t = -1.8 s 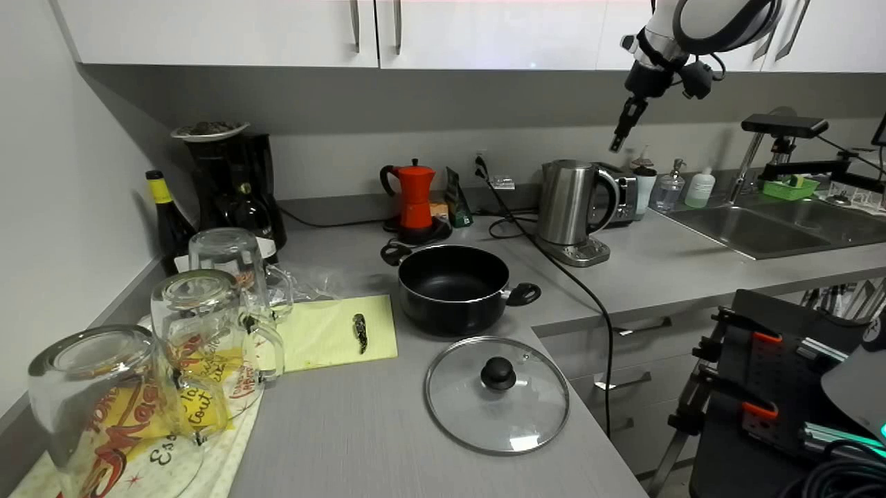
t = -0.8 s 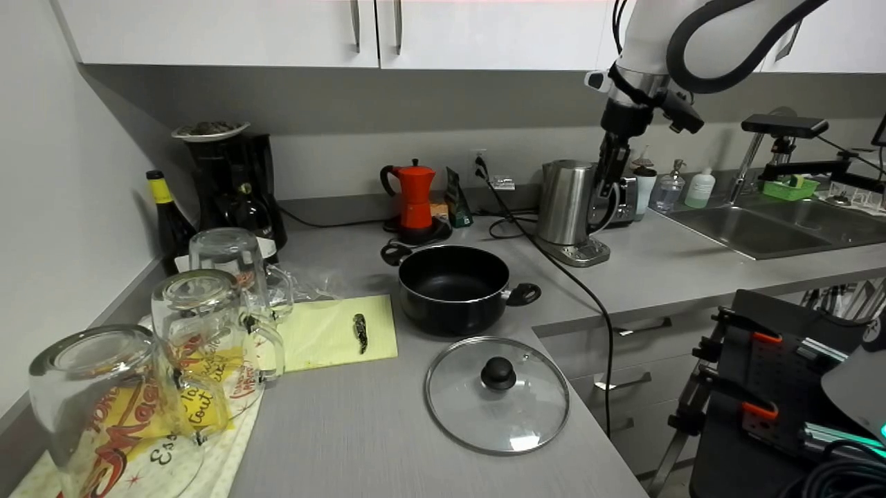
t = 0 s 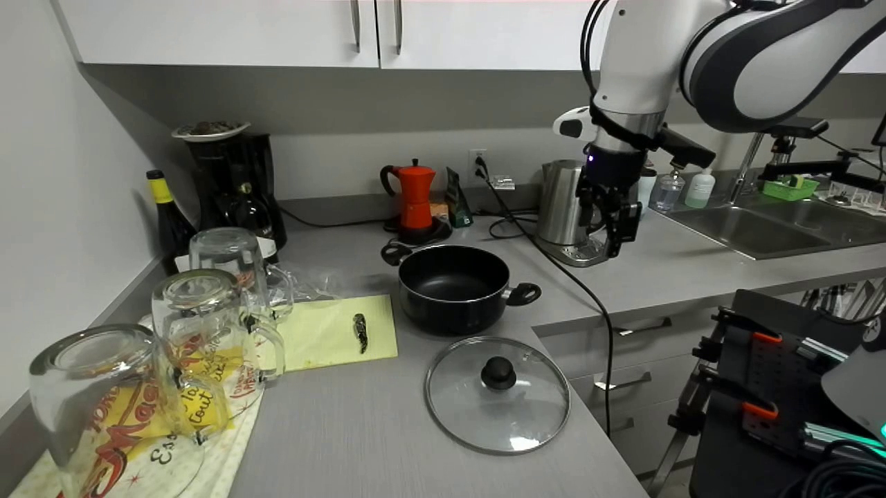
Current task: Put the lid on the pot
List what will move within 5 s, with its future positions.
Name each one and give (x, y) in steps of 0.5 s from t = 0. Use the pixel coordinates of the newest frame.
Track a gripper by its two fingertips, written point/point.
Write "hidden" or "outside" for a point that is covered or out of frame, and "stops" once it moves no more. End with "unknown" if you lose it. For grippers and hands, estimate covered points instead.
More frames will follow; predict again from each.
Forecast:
glass lid with black knob: (497, 393) (497, 393) (497, 393) (497, 393) (497, 393) (491, 391) (485, 390) (485, 390) (484, 388) stops
gripper: (582, 225)/(605, 255) (559, 260)/(591, 292) (524, 285)/(558, 316) (497, 310)/(529, 339) (484, 328)/(515, 357) (476, 340)/(505, 369) (468, 346)/(498, 376) (465, 346)/(495, 376) (469, 346)/(494, 371) (474, 355)/(490, 371) (474, 357)/(491, 374)

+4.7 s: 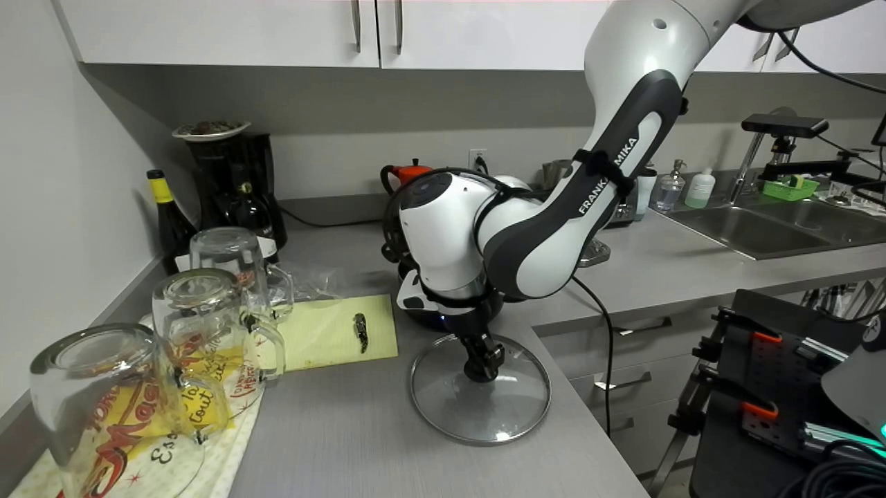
glass lid with black knob: (480, 385) (486, 380) (490, 359) (490, 312) (486, 259) (472, 243) (460, 237) (453, 240) (451, 249) (455, 258) (454, 260)
gripper: (474, 356)/(490, 372) (475, 355)/(494, 372) (483, 330)/(504, 348) (483, 280)/(503, 297) (482, 227)/(496, 242) (469, 216)/(480, 229) (457, 212)/(466, 224) (453, 216)/(461, 227) (453, 227)/(460, 238) (456, 236)/(463, 246) (456, 237)/(462, 248)

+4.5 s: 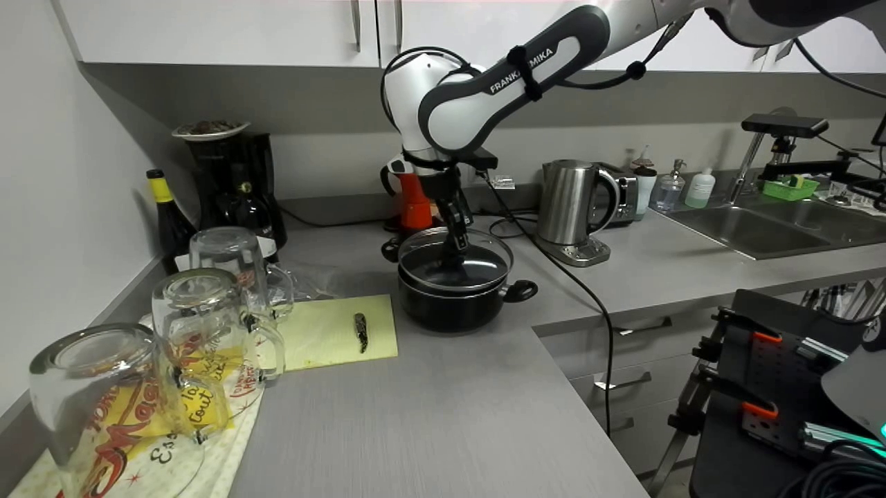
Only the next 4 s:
gripper: (456, 236)/(463, 246) (456, 238)/(462, 248) (453, 240)/(459, 250) (451, 241)/(456, 252) (450, 242)/(456, 252) (449, 244)/(455, 254) (447, 247)/(453, 257) (444, 246)/(455, 263) (438, 232)/(451, 251)

